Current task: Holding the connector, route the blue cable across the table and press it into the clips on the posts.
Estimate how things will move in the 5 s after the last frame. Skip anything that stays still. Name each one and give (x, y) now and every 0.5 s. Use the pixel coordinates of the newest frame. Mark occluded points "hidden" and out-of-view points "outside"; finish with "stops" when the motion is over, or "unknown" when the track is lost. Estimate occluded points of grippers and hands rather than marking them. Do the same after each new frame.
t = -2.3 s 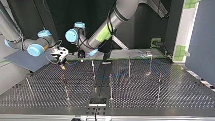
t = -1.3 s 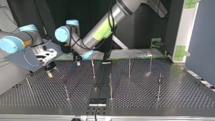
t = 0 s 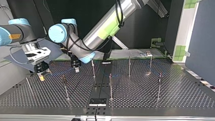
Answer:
blue cable with connector: (109, 69) (108, 70) (108, 72) (106, 72) (106, 72) (106, 72) (106, 70) stops
robot's left gripper: (77, 71) (78, 78) (82, 86) (82, 87) (82, 86) (81, 79) (80, 75) (69, 71) (70, 71) (79, 73) (84, 66)
robot's right gripper: (46, 76) (45, 78) (45, 79) (42, 80) (41, 80) (42, 80) (43, 79) (43, 79) (43, 79) (44, 79) (45, 79)

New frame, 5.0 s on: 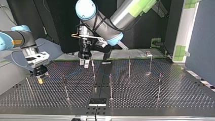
robot's left gripper: (84, 66) (92, 57) (95, 52) (100, 48) (107, 46) (116, 47) (124, 45) (122, 39) stops

